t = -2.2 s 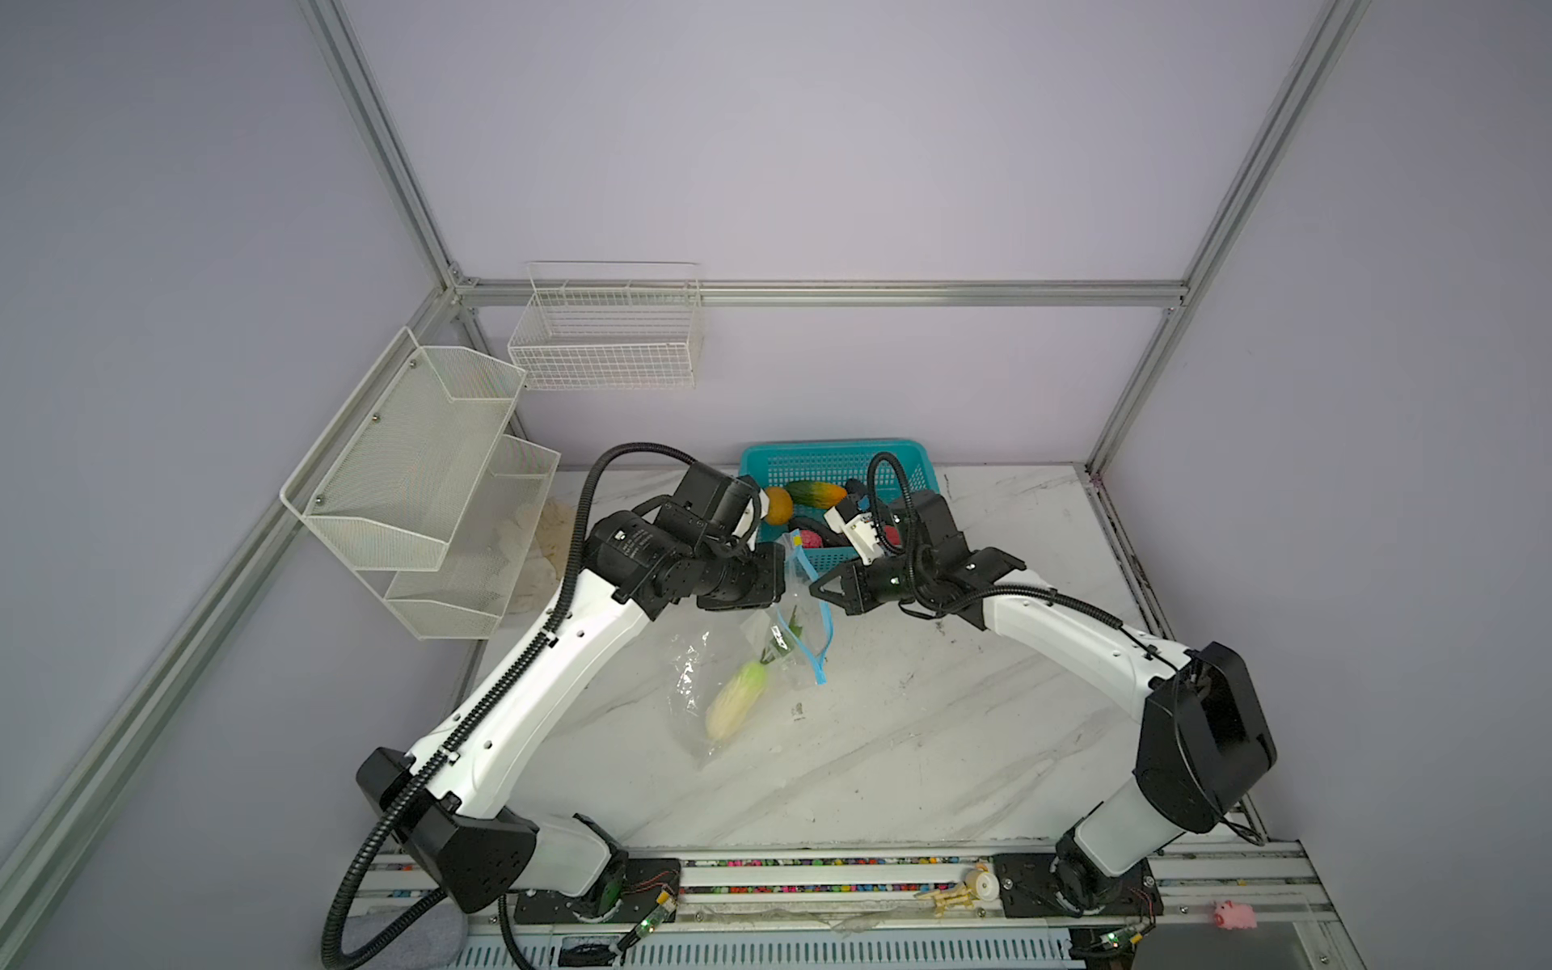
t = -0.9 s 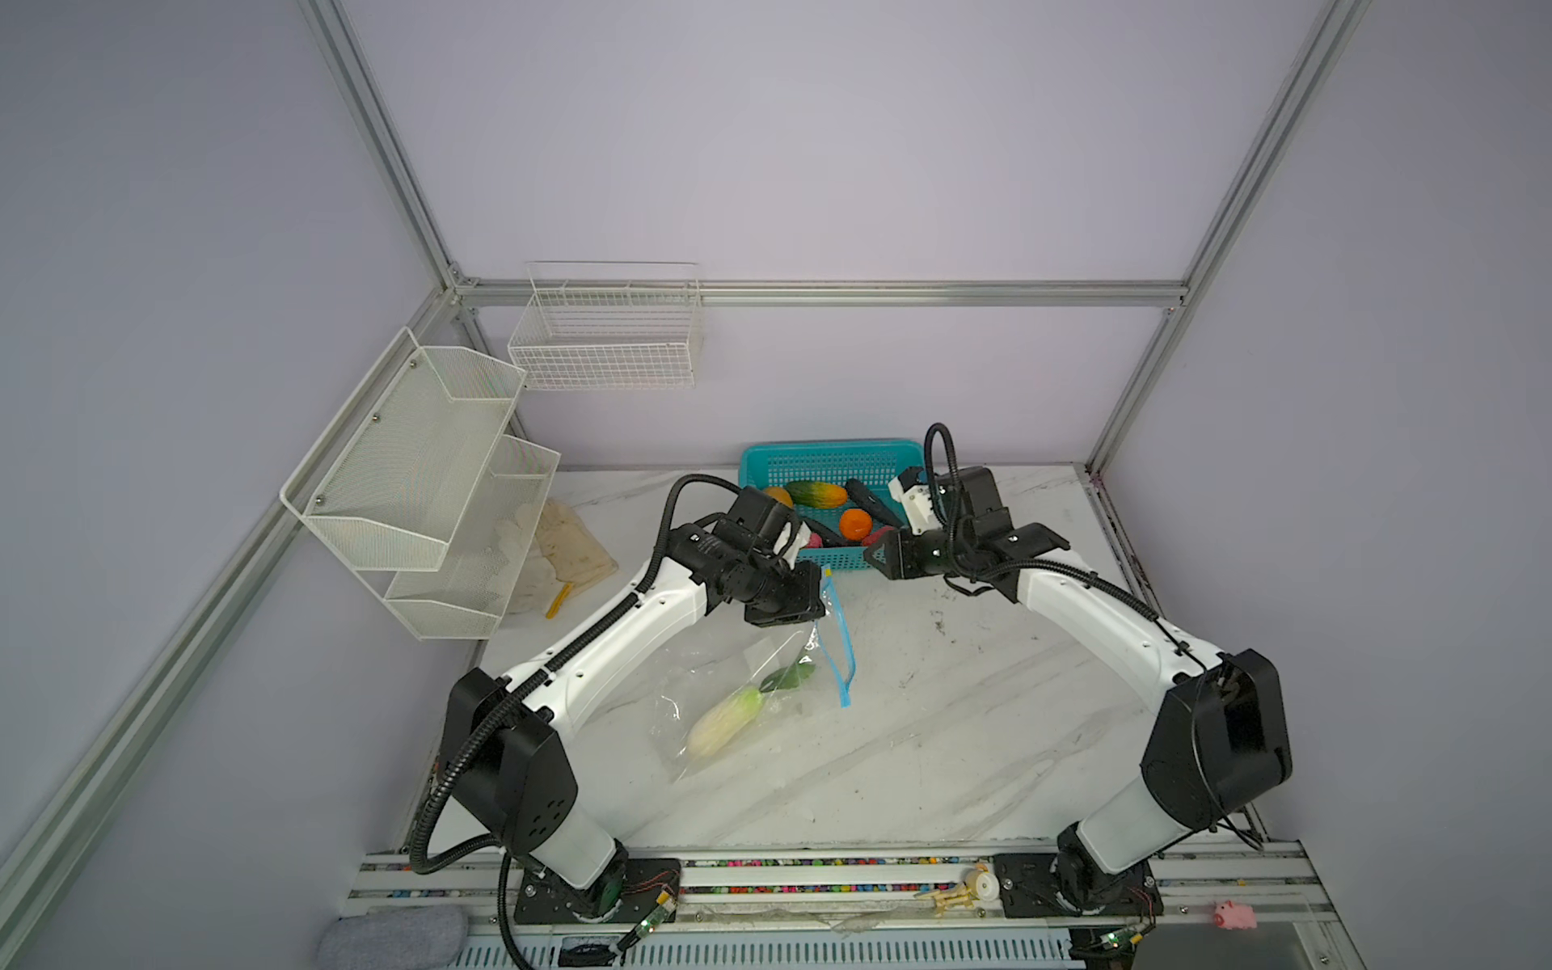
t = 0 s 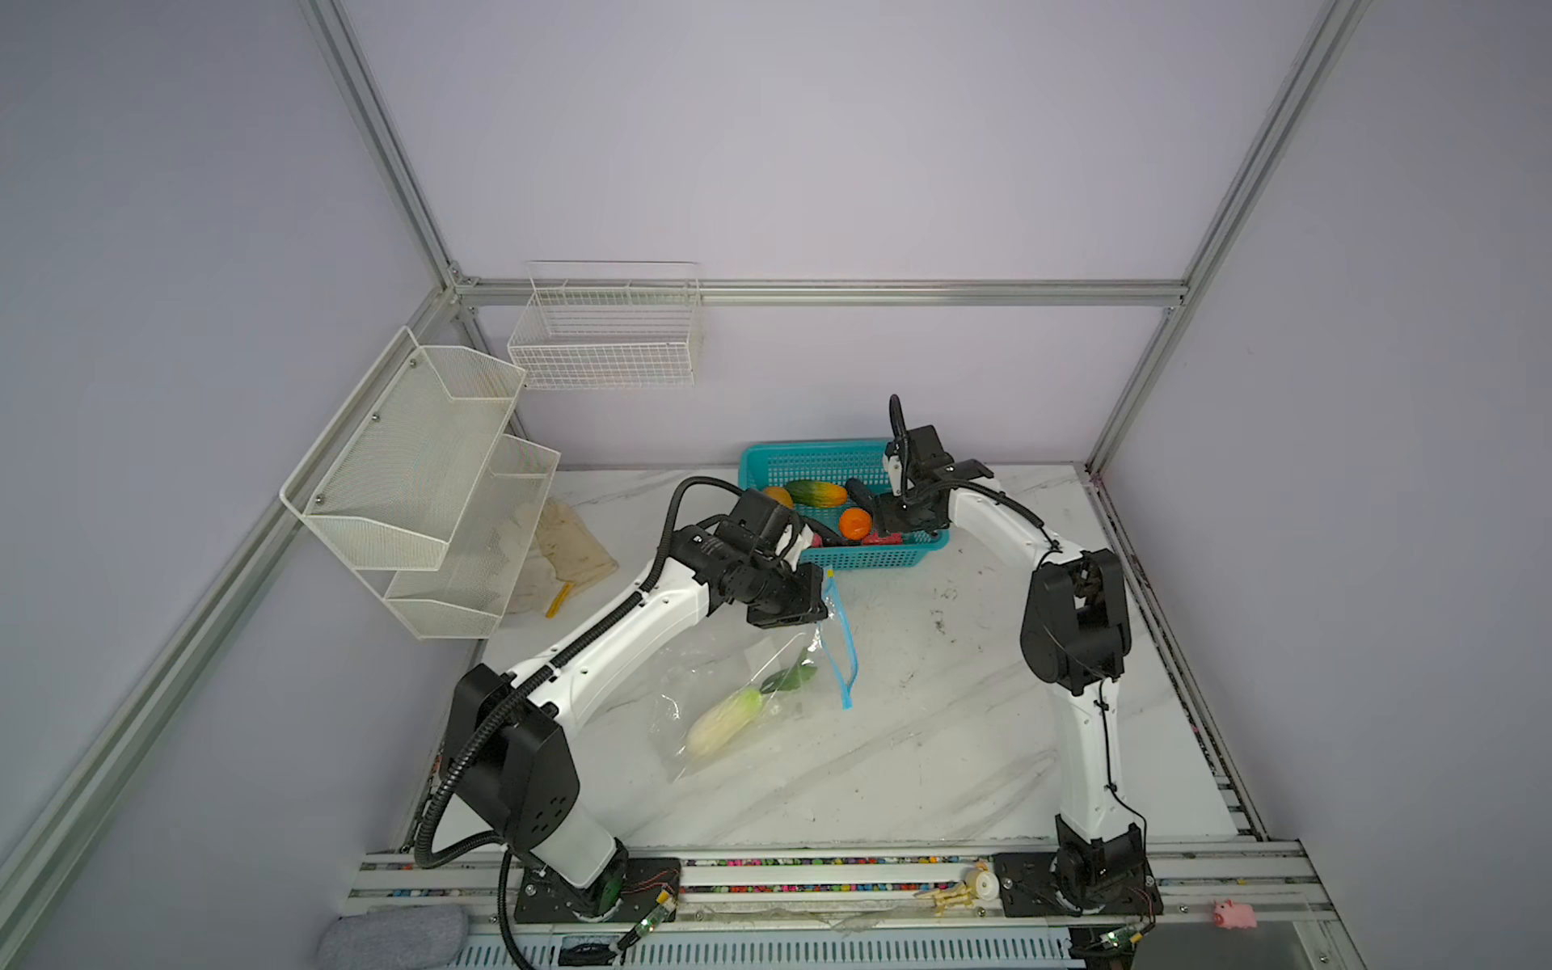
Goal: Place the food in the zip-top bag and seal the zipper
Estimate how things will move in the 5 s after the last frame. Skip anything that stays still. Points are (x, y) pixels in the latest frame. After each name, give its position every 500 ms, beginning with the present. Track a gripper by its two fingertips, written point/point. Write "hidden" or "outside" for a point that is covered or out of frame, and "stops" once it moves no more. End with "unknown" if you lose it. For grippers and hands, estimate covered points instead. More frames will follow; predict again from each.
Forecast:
dark eggplant: (868, 502) (877, 511) (886, 520) hidden (900, 533) stops
red bell pepper: (888, 536) (892, 547) (895, 559) stops
robot's right gripper: (874, 524)/(908, 518) (875, 542)/(911, 535) (870, 555)/(912, 546) (869, 569)/(911, 559) (861, 549)/(901, 541) (842, 534)/(884, 526) (842, 535)/(881, 528) (845, 534)/(884, 527) (842, 537)/(874, 533) stops

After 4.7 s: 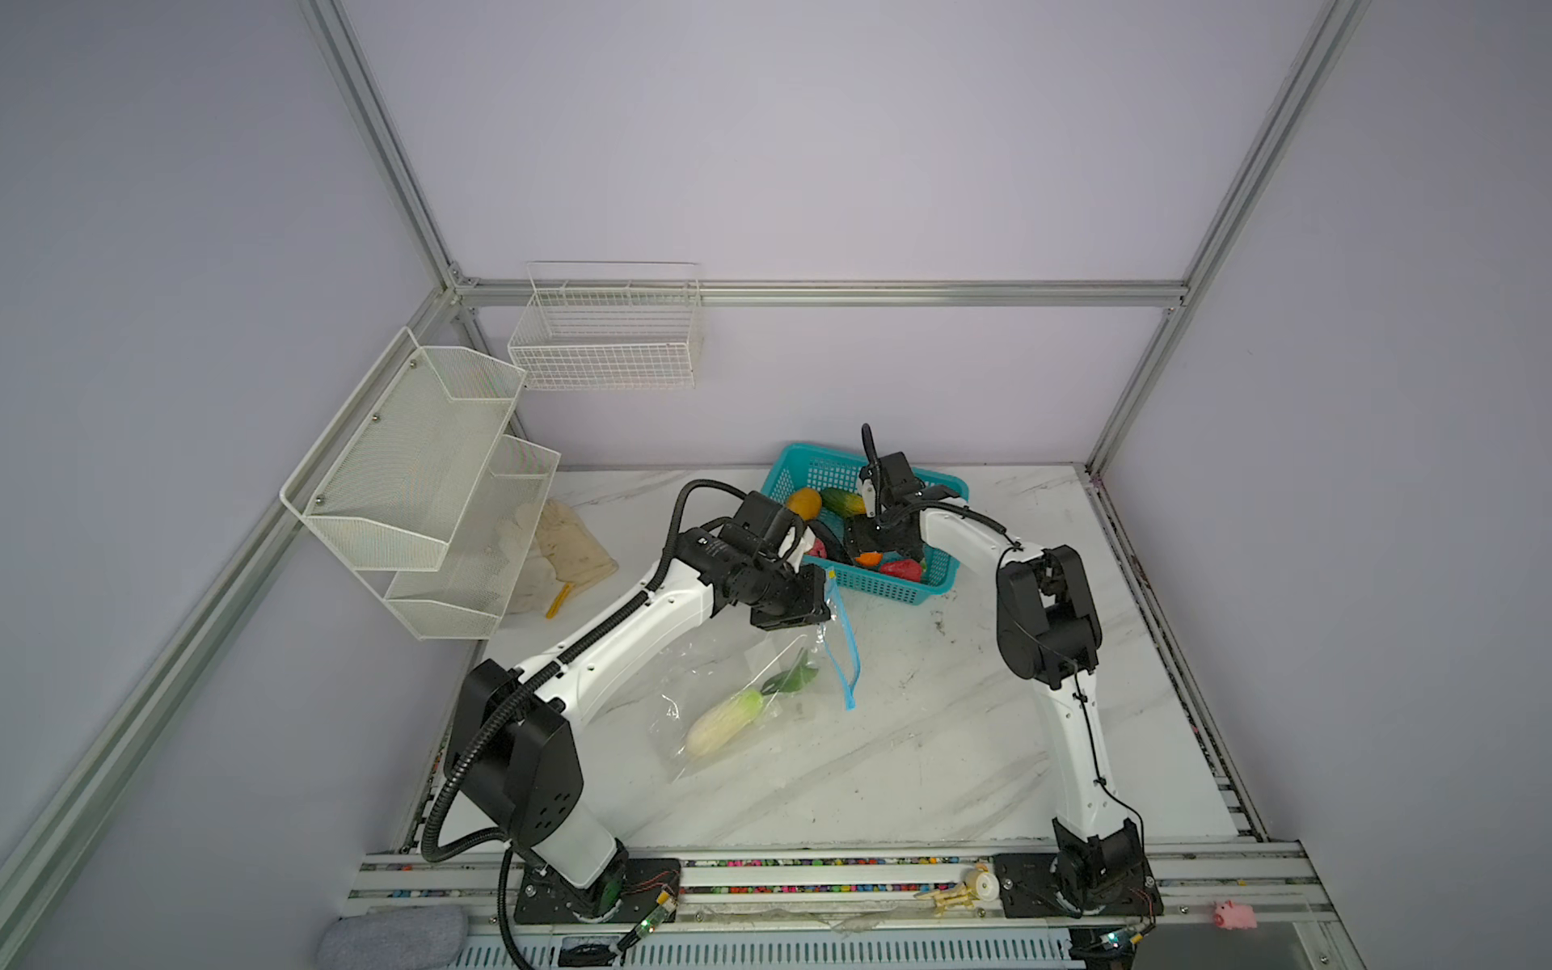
orange fruit: (868, 550) (868, 550) (873, 531) (885, 529) (880, 568) (867, 599) (848, 616) (844, 622) (839, 626) (841, 638) (810, 667)
robot's right gripper: (844, 543)/(880, 538) (846, 543)/(876, 538) (849, 520)/(879, 516) (861, 517)/(892, 513) (868, 554)/(896, 553) (846, 591)/(870, 590) (830, 605)/(852, 604) (825, 609)/(848, 607) (817, 613)/(840, 612) stops

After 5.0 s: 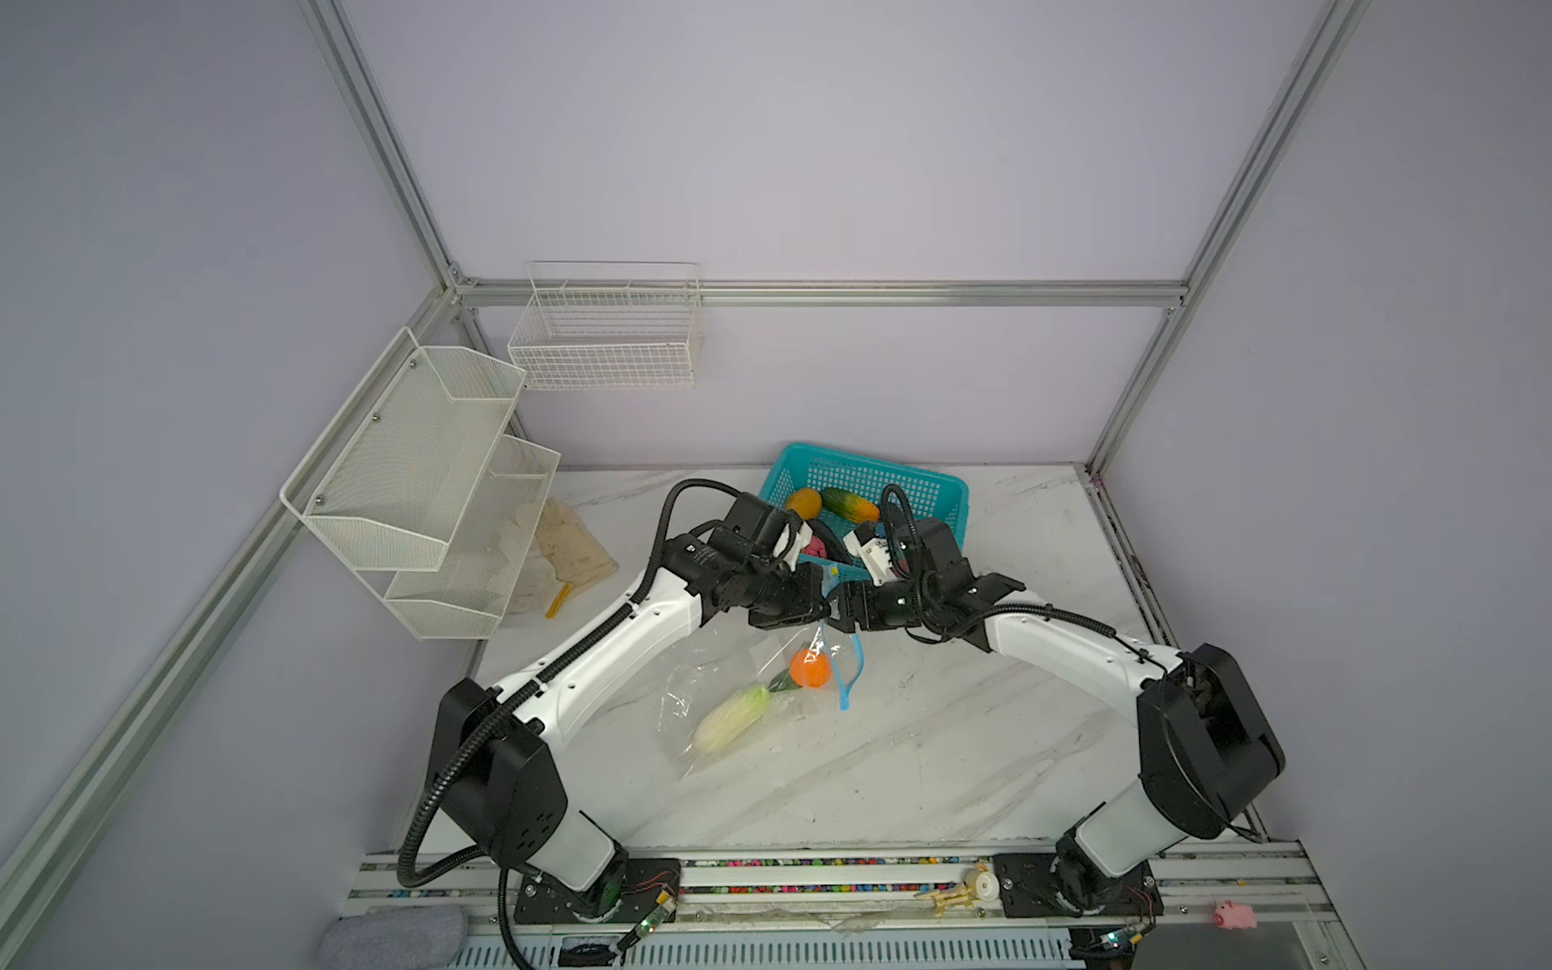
robot's right gripper: (812, 613)/(839, 612) (817, 607)/(845, 606) (850, 566)/(878, 565) (869, 532)/(901, 531) (883, 529)/(915, 525) (887, 529)/(917, 525) (886, 526)/(909, 523) (887, 526)/(908, 523) (889, 512)/(910, 509) (891, 504)/(912, 501) (896, 495)/(914, 493)

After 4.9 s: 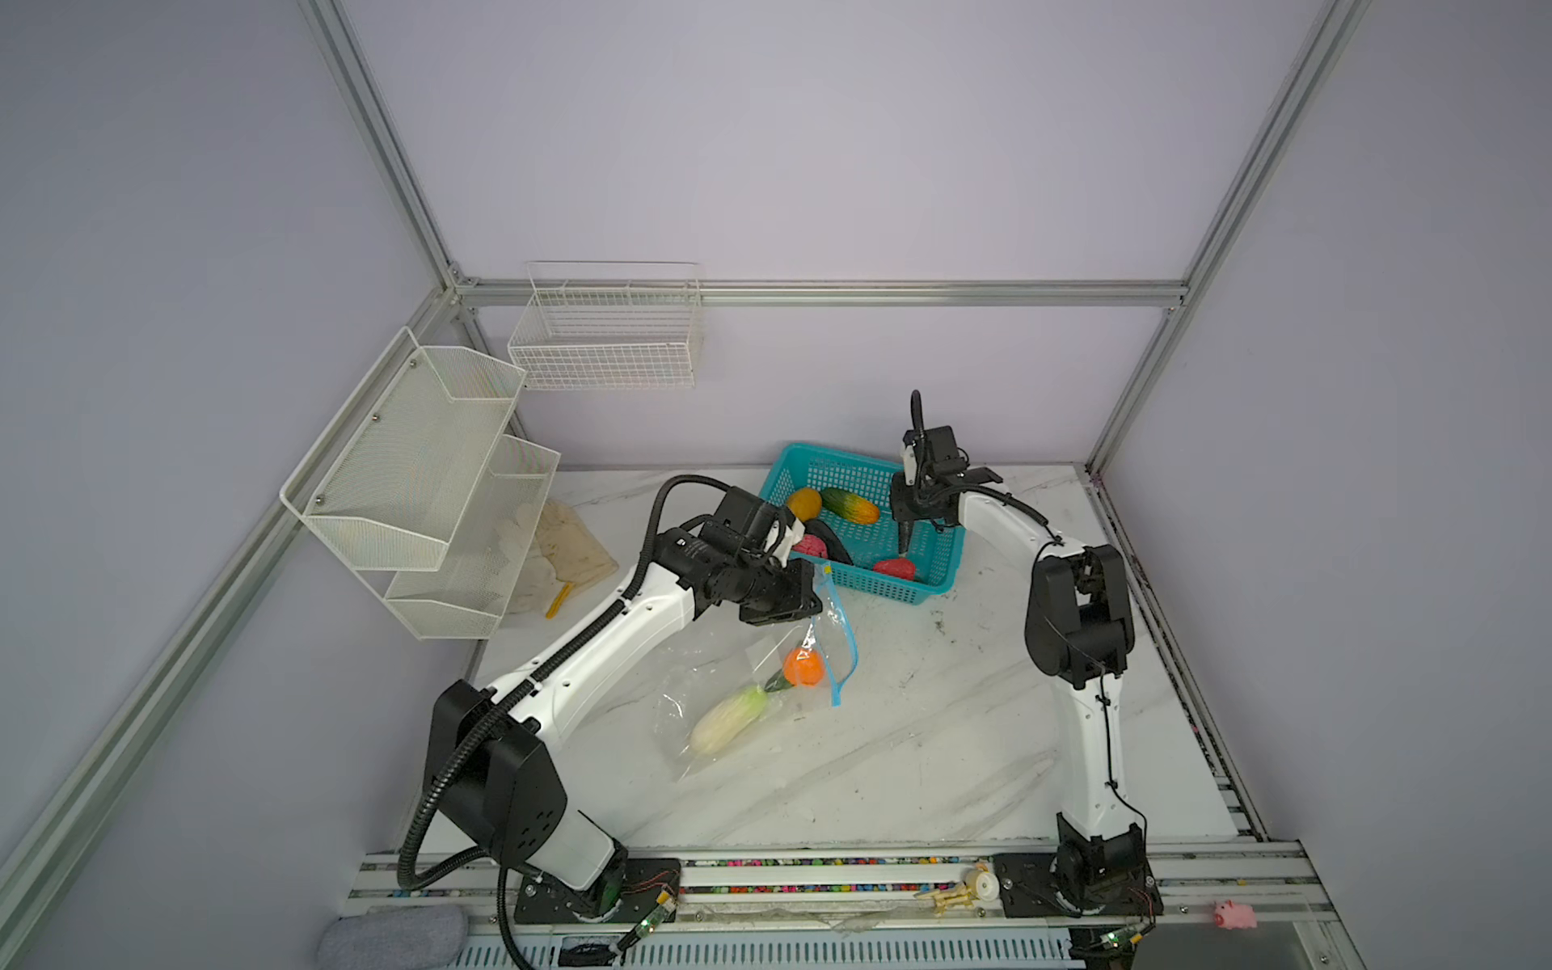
dark eggplant: (902, 507) (912, 491) (926, 497) (896, 529) (875, 552) (851, 572) (829, 589) (812, 613) (790, 640) stops
robot's right gripper: (895, 502)/(913, 501) (904, 475)/(923, 475) (925, 480)/(941, 488) (889, 516)/(902, 529) (877, 533)/(891, 545) (849, 552)/(864, 563) (829, 563)/(847, 580) (821, 563)/(844, 584) (819, 554)/(848, 576) (895, 475)/(927, 487) (901, 525)/(934, 535)

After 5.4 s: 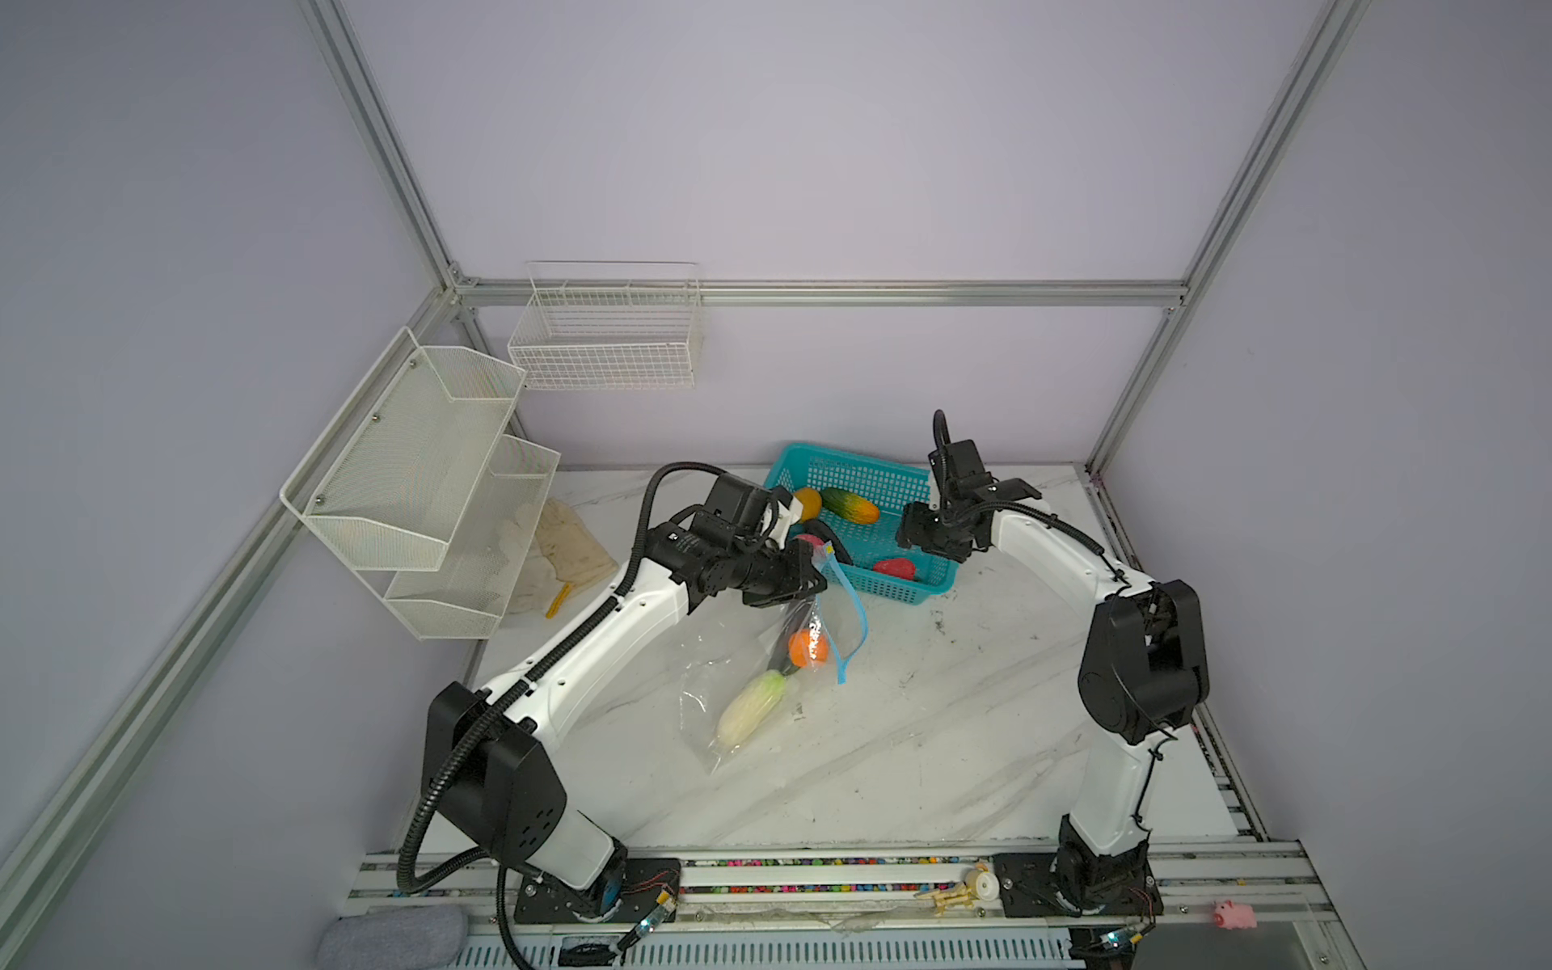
red bell pepper: (892, 570) (892, 570) (892, 570) (887, 568) (886, 570) (889, 574) (888, 575) (883, 568) (884, 560) (891, 547) (894, 533)
robot's right gripper: (897, 537)/(931, 545) (882, 551)/(923, 554) (879, 556)/(923, 558) (861, 556)/(904, 558) (863, 558)/(913, 557) (864, 569)/(916, 567) (861, 575)/(904, 574) (861, 552)/(897, 552) (866, 545)/(899, 546) (879, 526)/(912, 532) (881, 513)/(911, 523)

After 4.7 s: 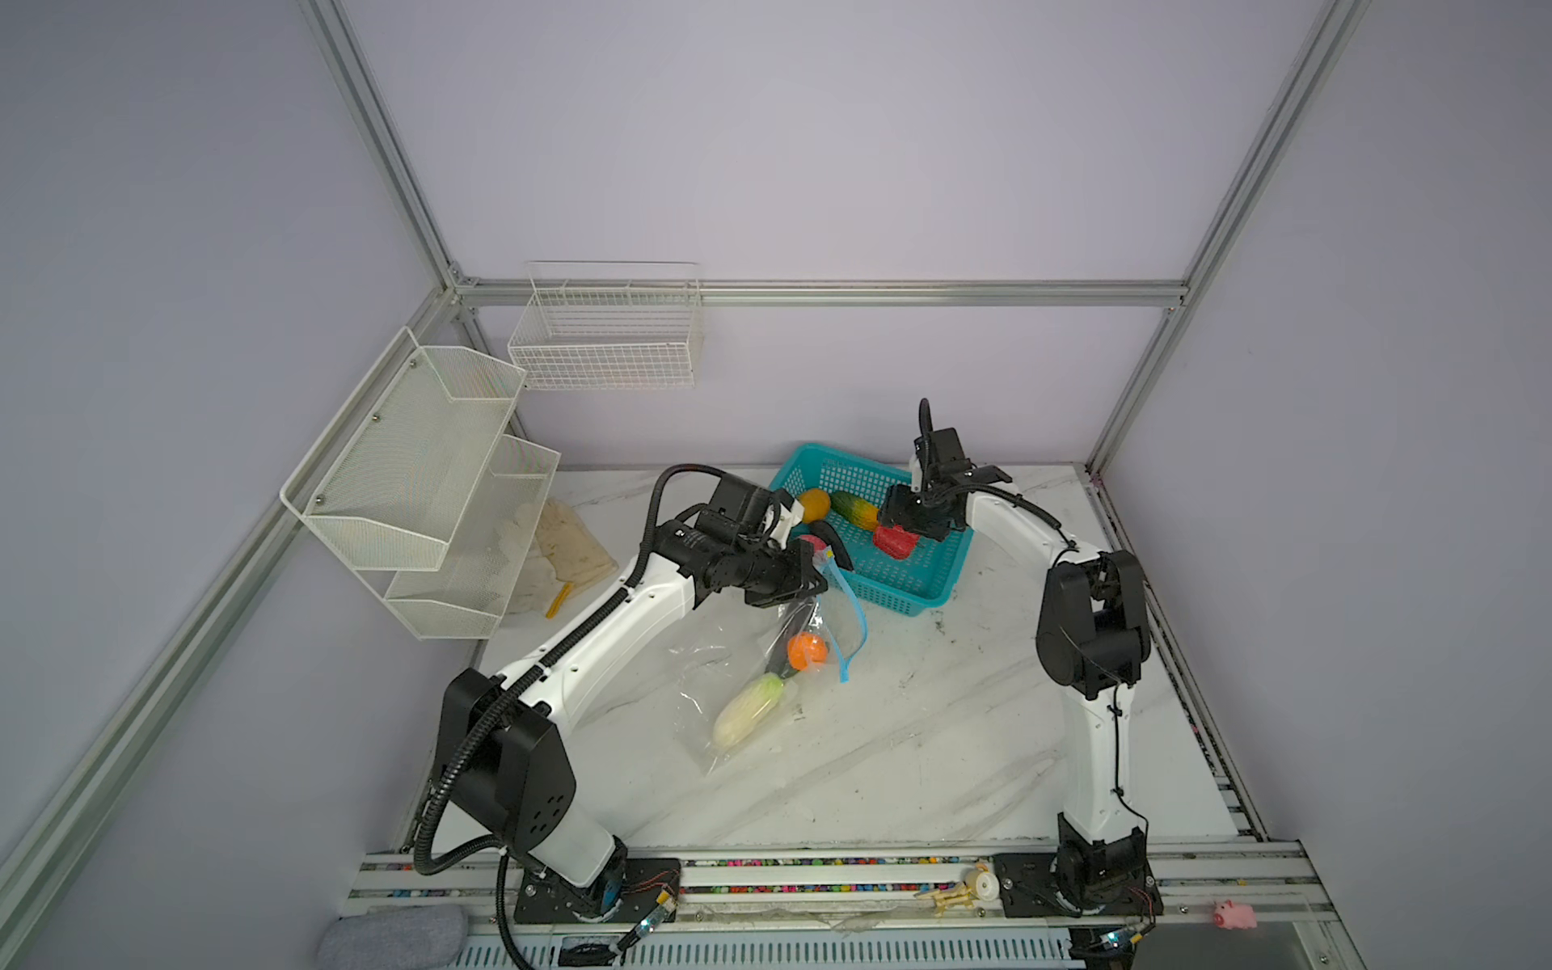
orange fruit: (808, 650) (805, 650) (805, 650) (805, 650) (805, 650) (803, 648) (800, 644) (789, 645) (769, 652) (749, 658) (740, 655)
red bell pepper: (895, 538) (893, 528) (899, 528) (870, 556) (857, 577) (847, 591) (839, 598) (829, 606) (811, 622) (794, 637) (785, 635)
robot's right gripper: (881, 516)/(912, 524) (882, 504)/(911, 515) (886, 502)/(913, 515) (859, 525)/(884, 540) (844, 546)/(867, 562) (833, 567)/(856, 583) (825, 571)/(846, 589) (808, 569)/(832, 585) (802, 576)/(833, 597) (813, 547)/(846, 562) (836, 519)/(871, 527)

